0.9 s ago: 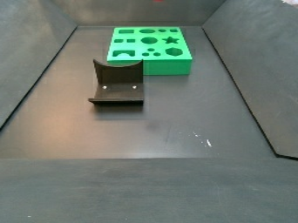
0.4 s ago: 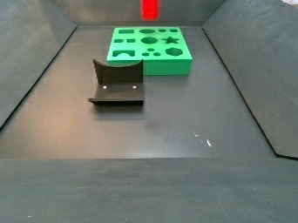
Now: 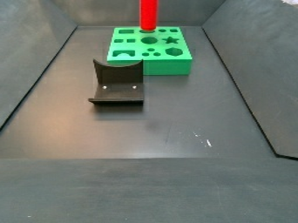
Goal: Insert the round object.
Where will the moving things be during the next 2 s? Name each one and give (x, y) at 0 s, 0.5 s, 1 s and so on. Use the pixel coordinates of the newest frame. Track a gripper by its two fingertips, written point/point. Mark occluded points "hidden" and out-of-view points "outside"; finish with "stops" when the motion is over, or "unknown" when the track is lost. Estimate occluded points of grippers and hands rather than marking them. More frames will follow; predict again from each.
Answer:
red cylinder peg: (149, 14) (149, 18) (149, 21) (149, 23) (150, 25)
robot gripper: outside outside (138, 4)/(160, 4) (139, 11)/(160, 11) (139, 17)/(160, 17)

